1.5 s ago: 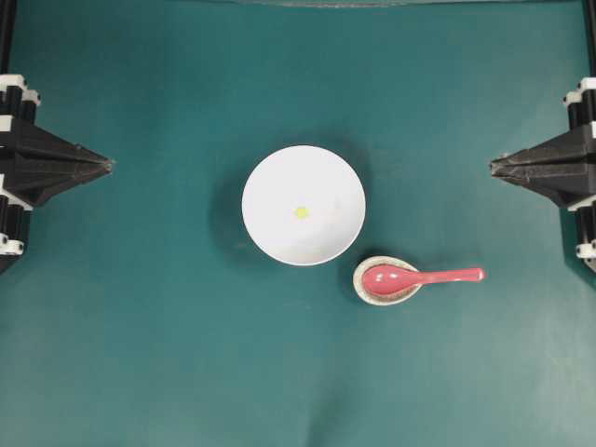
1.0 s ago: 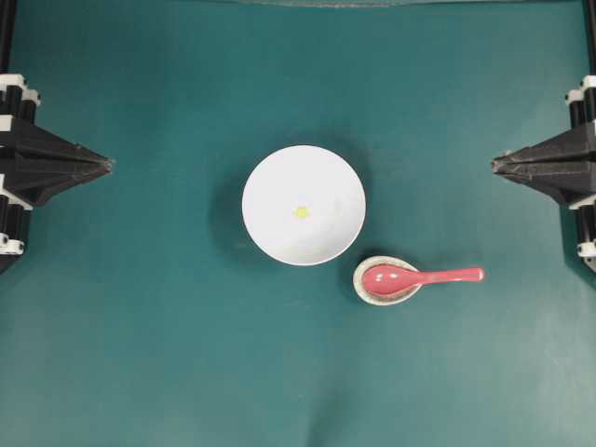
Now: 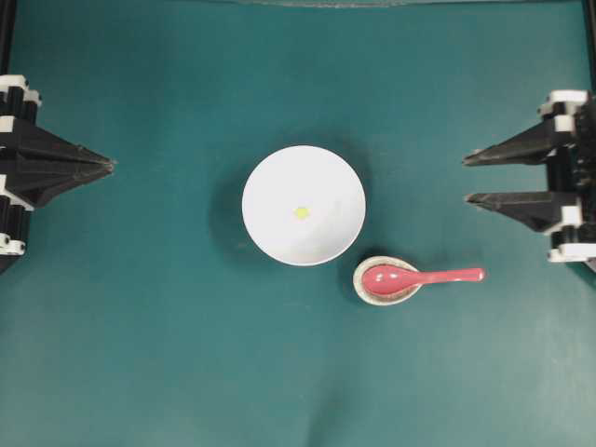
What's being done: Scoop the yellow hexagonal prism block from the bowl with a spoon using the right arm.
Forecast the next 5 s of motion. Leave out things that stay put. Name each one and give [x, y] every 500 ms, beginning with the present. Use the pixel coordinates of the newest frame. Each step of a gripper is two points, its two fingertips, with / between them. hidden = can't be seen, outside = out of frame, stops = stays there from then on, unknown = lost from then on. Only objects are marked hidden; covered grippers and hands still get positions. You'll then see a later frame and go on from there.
robot's right gripper: [476, 214]/[472, 149] [431, 247]/[425, 190] [436, 279]/[428, 227] [441, 299]/[434, 248] [442, 299]/[435, 250] [443, 300]/[436, 251] [441, 291]/[436, 260] [435, 294]/[431, 263] [439, 294]/[435, 261] stops

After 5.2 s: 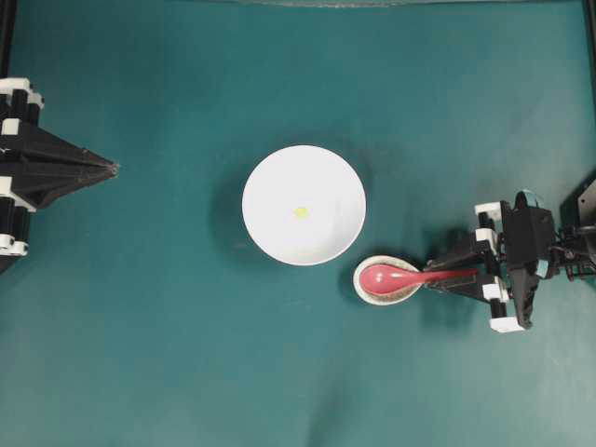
red spoon: [413, 277] [413, 277] [413, 277] [413, 278] [408, 280] [398, 280] [382, 249] [365, 213] [355, 203] [351, 206] [350, 207]
robot's right gripper: [435, 298]/[431, 259] [437, 298]/[432, 260] [437, 298]/[433, 260] [436, 297]/[431, 260] [431, 295]/[427, 264] [425, 296]/[420, 262] [406, 265]/[403, 230] [390, 223]/[392, 189] [376, 213]/[379, 180] [374, 214]/[377, 181] [369, 217]/[372, 185]

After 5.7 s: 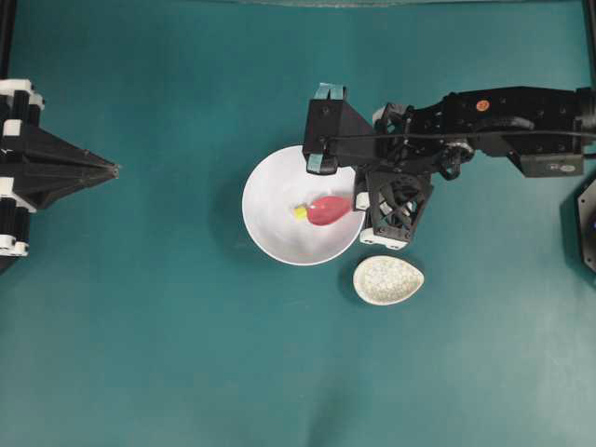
red spoon: [343, 207] [332, 205] [318, 201] [308, 197] [301, 192] [295, 187] [296, 183] [337, 195] [352, 209] [348, 211] [343, 213]
yellow hexagonal block: [300, 212] [290, 209] [275, 205] [265, 204] [280, 206] [302, 209] [317, 211] stops
robot's right gripper: [358, 216]/[361, 185] [342, 214]/[346, 183] [327, 209]/[331, 178] [318, 206]/[323, 175] [312, 205]/[317, 174] [305, 203]/[310, 171] [315, 193]/[322, 160] [358, 208]/[367, 177] [370, 216]/[381, 185] [370, 221]/[380, 191] [355, 222]/[365, 193]

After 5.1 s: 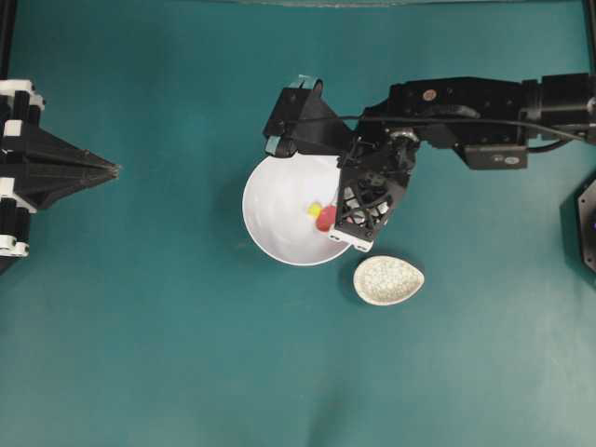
red spoon: [342, 213] [320, 207] [306, 203] [297, 200] [295, 199] [296, 200] [296, 200] [293, 196] [294, 198] [300, 197] [309, 198]
yellow hexagonal block: [315, 210] [289, 203] [273, 199] [264, 197] [261, 196] [260, 196] [258, 196] [255, 192] [257, 196] [265, 196] [277, 196]
robot's right gripper: [352, 223]/[362, 194] [325, 214]/[336, 186] [307, 210]/[317, 181] [300, 207]/[311, 178] [300, 207]/[311, 179] [306, 208]/[317, 180] [305, 209]/[315, 181] [305, 206]/[315, 177] [304, 207]/[314, 179] [317, 208]/[325, 178] [334, 214]/[340, 183]

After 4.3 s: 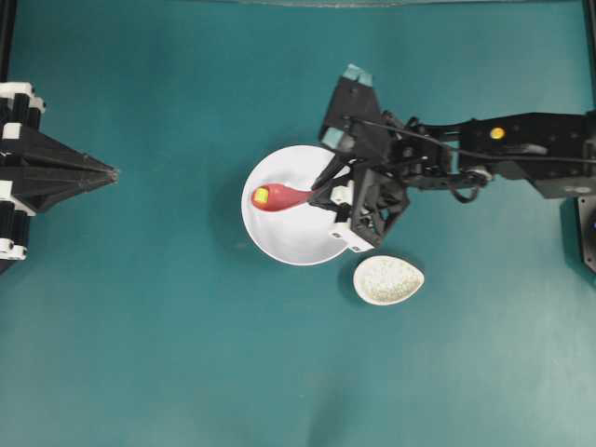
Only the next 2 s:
red spoon: [297, 197] [306, 198] [312, 199] [313, 194] [313, 187]
yellow hexagonal block: [261, 196] [274, 196] [281, 198] [280, 193] [277, 185]
robot's right gripper: [310, 209]/[320, 180] [334, 214]/[340, 184] [336, 217]/[342, 186] [336, 216]/[341, 184] [342, 202]/[346, 167]

